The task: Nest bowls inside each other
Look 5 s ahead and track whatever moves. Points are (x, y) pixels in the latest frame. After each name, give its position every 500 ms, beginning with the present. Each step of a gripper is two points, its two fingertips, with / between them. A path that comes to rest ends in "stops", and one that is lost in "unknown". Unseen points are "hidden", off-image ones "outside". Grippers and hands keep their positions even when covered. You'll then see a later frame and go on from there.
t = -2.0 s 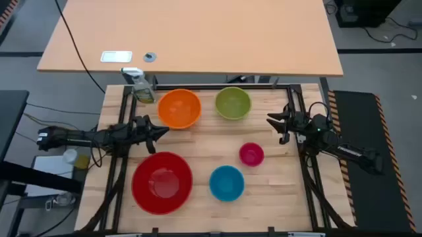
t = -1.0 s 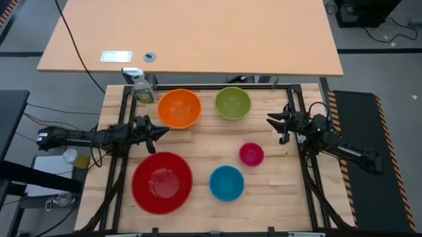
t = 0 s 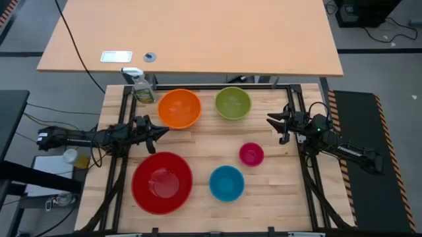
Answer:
robot's left gripper: (169, 129)/(169, 129) (164, 120)/(164, 120) (162, 118)/(162, 119) (159, 114)/(159, 114) (157, 100)/(158, 102) (156, 101)/(158, 103) (155, 101)/(157, 103) (157, 103)/(159, 105) (159, 108)/(161, 111) (159, 110)/(161, 112) (163, 112)/(166, 114)
robot's right gripper: (266, 118)/(267, 114) (266, 118)/(267, 114) (274, 110)/(275, 106) (280, 103)/(279, 101) (268, 99)/(268, 98) (241, 97)/(242, 95) (218, 96)/(219, 94) (202, 103)/(204, 100) (195, 122)/(197, 114) (198, 111)/(203, 104) (196, 106)/(201, 100)

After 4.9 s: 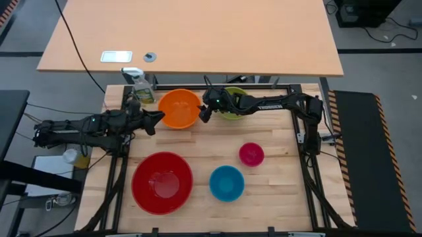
orange bowl: (179, 109) (179, 109) (180, 108) (181, 107) (182, 112) (183, 118) (185, 123) (186, 124) (187, 125) stops
robot's left gripper: (163, 112)/(165, 114) (166, 116)/(168, 118) (166, 117)/(168, 119) (166, 117)/(168, 119) (166, 117)/(168, 119) (166, 118)/(168, 120) (166, 117)/(167, 120) (166, 116)/(167, 119) (163, 123)/(167, 125) (158, 126)/(165, 129) (164, 134)/(171, 135)

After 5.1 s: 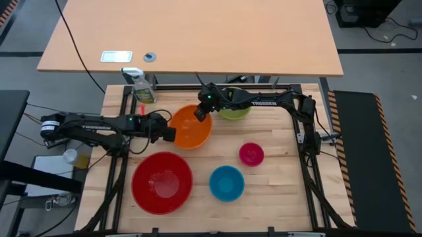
orange bowl: (190, 127) (189, 125) (187, 126) (185, 127) (182, 126) (177, 124) (169, 134) (167, 157) (166, 174) (162, 188) (161, 186)
robot's left gripper: (164, 134)/(171, 135) (167, 137)/(173, 137) (168, 138)/(174, 138) (170, 137)/(171, 137) (164, 134)/(166, 134) (160, 128)/(162, 128) (148, 137)/(149, 138) (146, 156)/(147, 156) (144, 170)/(145, 171) (144, 173)/(145, 174) (141, 171)/(149, 176)
robot's right gripper: (199, 105)/(199, 105) (199, 105)/(200, 104) (198, 105)/(198, 105) (197, 107)/(198, 107) (195, 113)/(196, 112) (191, 105)/(191, 105) (185, 121)/(185, 120) (182, 145)/(184, 140) (186, 158)/(187, 151) (187, 155)/(188, 147) (187, 153)/(187, 146)

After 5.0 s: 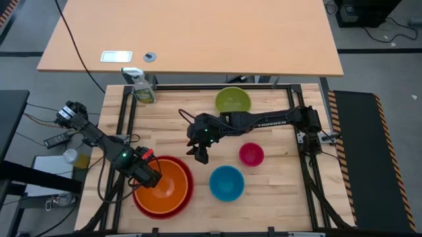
robot's left gripper: (141, 171)/(149, 176) (138, 170)/(146, 176) (150, 152)/(157, 159) (159, 137)/(164, 143) (167, 126)/(171, 132) (173, 124)/(178, 128) (172, 125)/(176, 128) (181, 117)/(186, 119) (198, 108)/(203, 107) (215, 105)/(221, 103) (218, 107)/(223, 106)
robot's right gripper: (187, 153)/(187, 146) (186, 148)/(187, 142) (188, 136)/(190, 130) (192, 119)/(194, 113) (201, 106)/(203, 101) (219, 98)/(222, 93) (244, 96)/(250, 92) (245, 98)/(252, 94) (245, 104)/(252, 100) (245, 107)/(250, 104) (244, 108)/(248, 105)

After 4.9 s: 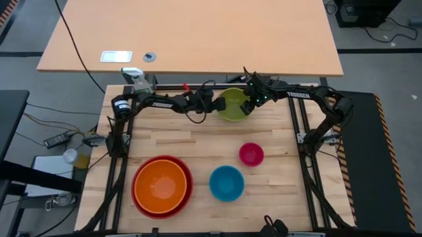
green bowl: (233, 105) (232, 106) (230, 108) (224, 111) (213, 116) (202, 128) (186, 147) (174, 165) (168, 178) (168, 184) (162, 191)
robot's left gripper: (218, 106)/(225, 105) (219, 108)/(221, 108) (216, 108)/(218, 108) (211, 107)/(212, 107) (198, 112)/(199, 113) (186, 125)/(187, 126) (169, 143)/(170, 144) (152, 164)/(154, 165) (146, 181)/(147, 181) (147, 184)/(149, 185) (141, 187)/(143, 188)
robot's right gripper: (244, 108)/(249, 105) (243, 110)/(246, 107) (240, 109)/(244, 106) (234, 113)/(238, 110) (223, 119)/(227, 117) (213, 129)/(217, 127) (198, 148)/(201, 144) (184, 164)/(187, 159) (180, 178)/(183, 172) stops

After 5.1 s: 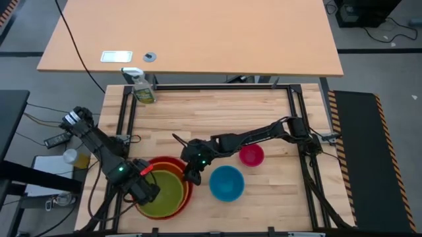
robot's left gripper: (139, 187)/(141, 188) (136, 185)/(138, 186) (137, 185)/(143, 188) (133, 181)/(139, 186) (137, 176)/(141, 182) (140, 177)/(144, 183) (138, 174)/(143, 180) (168, 161)/(171, 167) (192, 159)/(195, 165) (203, 164)/(206, 169) (213, 164)/(217, 169)
robot's right gripper: (182, 180)/(183, 174) (183, 178)/(185, 172) (184, 174)/(185, 168) (184, 172)/(185, 166) (184, 168)/(185, 163) (184, 167)/(185, 162) (184, 166)/(185, 161) (201, 150)/(202, 143) (225, 147)/(226, 140) (238, 158)/(241, 151) (244, 157)/(247, 151)

